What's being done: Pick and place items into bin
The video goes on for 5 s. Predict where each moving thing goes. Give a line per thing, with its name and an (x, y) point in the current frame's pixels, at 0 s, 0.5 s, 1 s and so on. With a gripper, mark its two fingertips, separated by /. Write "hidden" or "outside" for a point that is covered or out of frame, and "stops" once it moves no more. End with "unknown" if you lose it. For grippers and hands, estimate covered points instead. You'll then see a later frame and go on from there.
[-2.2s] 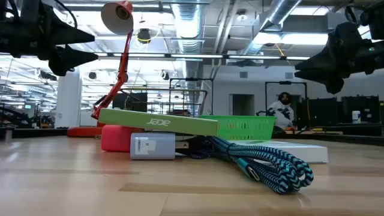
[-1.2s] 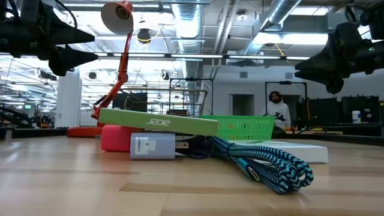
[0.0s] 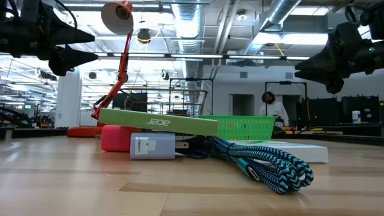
robot's right gripper: (295, 69)/(294, 76) (295, 69)/(294, 76) (294, 61)/(293, 69) outside/(287, 18) outside/(251, 25) (247, 5)/(249, 34) outside/(247, 46) (205, 56)/(225, 97) (183, 22)/(199, 64) outside outside

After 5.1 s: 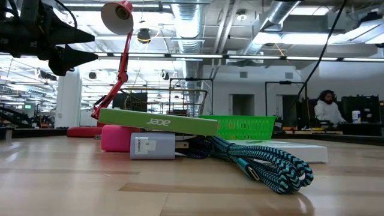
robot's right gripper: outside outside outside/(183, 21) (168, 29)/(207, 66) (177, 32)/(216, 69) outside outside outside/(323, 64) outside/(219, 53) (170, 12)/(205, 60) (147, 59)/(188, 111)

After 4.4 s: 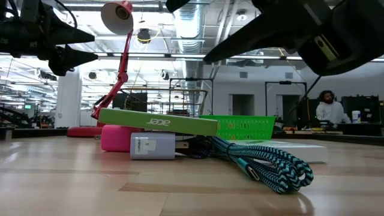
robot's right gripper: (170, 11)/(204, 59) (156, 49)/(196, 99) (146, 75)/(187, 125) (154, 90)/(192, 132) (156, 95)/(193, 135) (154, 39)/(200, 83) (200, 26)/(218, 44) (227, 28)/(238, 40) (237, 84)/(241, 75) (216, 86)/(215, 70) (195, 84)/(195, 67)

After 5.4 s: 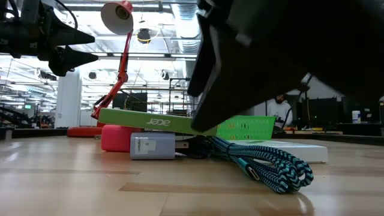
green and white Acer box: (158, 122) (158, 122) (158, 122) (159, 122) (159, 122) (159, 122) (164, 111) (170, 97) (193, 59) (198, 32) (217, 20)
pink charger: (122, 139) (122, 139) (122, 139) (122, 139) (122, 139) (122, 139) (101, 138) (75, 138) stops
lavender charger: (154, 146) (154, 146) (154, 146) (154, 146) (153, 146) (153, 146) (149, 146) (143, 146) stops
teal braided cable: (263, 164) (263, 164) (263, 164) (263, 164) (250, 162) (237, 159) (235, 157) stops
dark purple braided cable: (182, 147) (182, 147) (182, 147) (181, 147) (179, 147) (177, 147) (169, 147) (158, 146) stops
robot's right gripper: (197, 123)/(192, 92) (187, 116)/(187, 88) (186, 118)/(186, 91) (193, 153)/(189, 118) (190, 145)/(188, 111) (185, 142)/(186, 110) (187, 130)/(187, 122) (200, 101)/(200, 96) (212, 61)/(213, 59) (216, 30)/(216, 29) (229, 7)/(229, 8)

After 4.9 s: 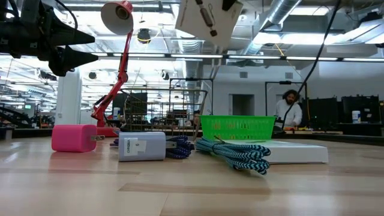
green and white Acer box: (208, 16) (250, 34) (260, 64) (247, 81) (238, 79) (239, 81) (240, 84) (242, 93) (245, 115) stops
robot's right gripper: (226, 10)/(226, 10) (262, 22)/(262, 23) (276, 58)/(275, 58) (264, 72)/(263, 72) (255, 71)/(255, 71) (255, 72)/(254, 72) (255, 72)/(253, 72) (255, 72)/(252, 73) (247, 71)/(245, 71) (267, 55)/(264, 61) (279, 39)/(273, 48)

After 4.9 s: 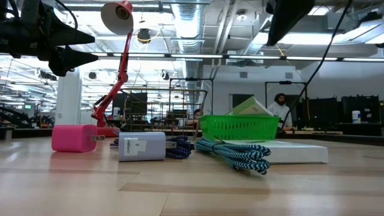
teal braided cable: (235, 155) (235, 155) (235, 155) (235, 155) (235, 155) (235, 155) (235, 155) (235, 155) (235, 155) (231, 155) (222, 155)
robot's right gripper: (275, 36)/(270, 45) (300, 100)/(287, 100) (296, 134)/(281, 129) (306, 157)/(287, 149) (300, 172)/(292, 167) (291, 149)/(291, 149) (300, 138)/(300, 138) (307, 134)/(306, 134) (302, 147)/(281, 135) (296, 183)/(287, 173) (298, 164)/(298, 164)

